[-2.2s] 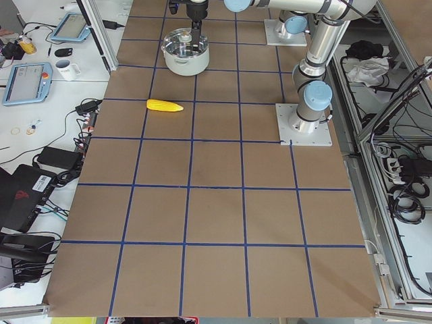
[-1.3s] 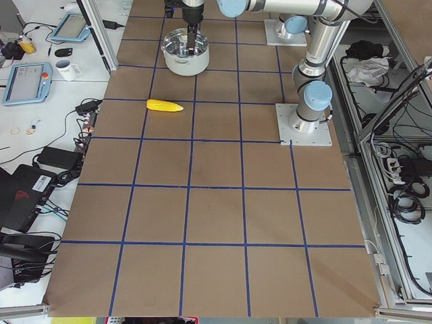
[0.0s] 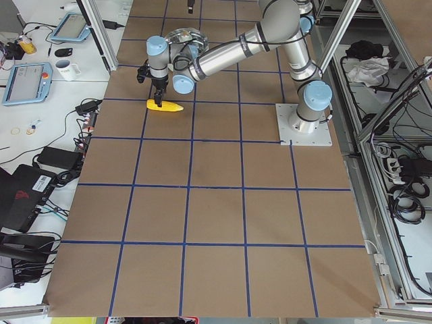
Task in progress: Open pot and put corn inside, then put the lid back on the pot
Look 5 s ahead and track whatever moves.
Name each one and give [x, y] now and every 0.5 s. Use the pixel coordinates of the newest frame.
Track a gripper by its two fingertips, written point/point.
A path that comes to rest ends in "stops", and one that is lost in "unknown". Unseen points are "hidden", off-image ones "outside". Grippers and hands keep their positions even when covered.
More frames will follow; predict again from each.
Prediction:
yellow corn cob: [164, 106] [166, 104] [168, 101] [171, 97] [177, 87] [181, 72] [183, 54] [185, 39] [186, 40] [187, 41] [187, 43]
glass pot lid: [185, 42] [185, 42] [185, 42] [186, 37] [191, 22] hidden hidden hidden hidden hidden hidden
robot's left gripper: [160, 107]/[164, 94] [160, 116]/[163, 103] [161, 114]/[163, 106] [170, 105]/[170, 104] [178, 95]/[178, 94] [179, 82]/[179, 81] [179, 61]/[179, 60] [184, 48]/[184, 47] [184, 51]/[184, 50] stops
robot's right gripper: [190, 12]/[192, 2] [183, 37]/[185, 27] [181, 41]/[183, 31] [181, 40]/[183, 34] [183, 24]/[185, 19] outside outside outside stops

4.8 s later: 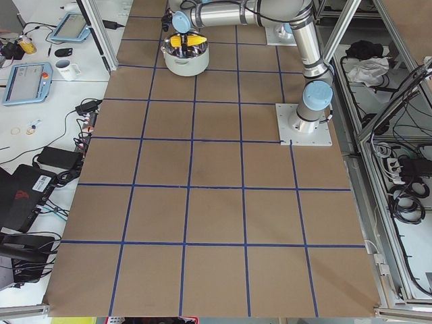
yellow corn cob: [188, 41] [187, 45] [187, 49] [186, 53] stops
glass pot lid: hidden hidden hidden hidden hidden [193, 17] [190, 30] [186, 40] [185, 41] stops
robot's left gripper: [186, 50]/[187, 49] [186, 52]/[187, 45] [186, 51]/[187, 40] [184, 43]/[185, 31] [172, 46]/[172, 32] [180, 46]/[181, 32] [193, 46]/[196, 32] [193, 48]/[196, 35] stops
robot's right gripper: outside outside outside outside outside [191, 6]/[192, 1] [184, 31]/[186, 25] [183, 38]/[184, 32] [182, 40]/[183, 35] stops

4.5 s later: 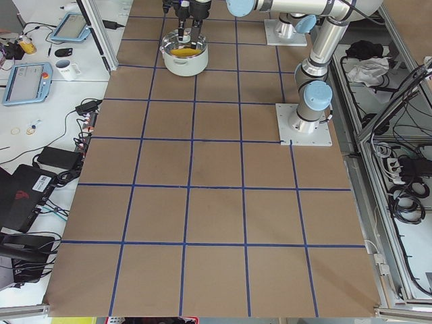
robot's right gripper: [180, 40]/[181, 34] [180, 41]/[181, 35] [180, 41]/[182, 30] [180, 35]/[182, 25] [184, 11]/[187, 1] outside outside stops

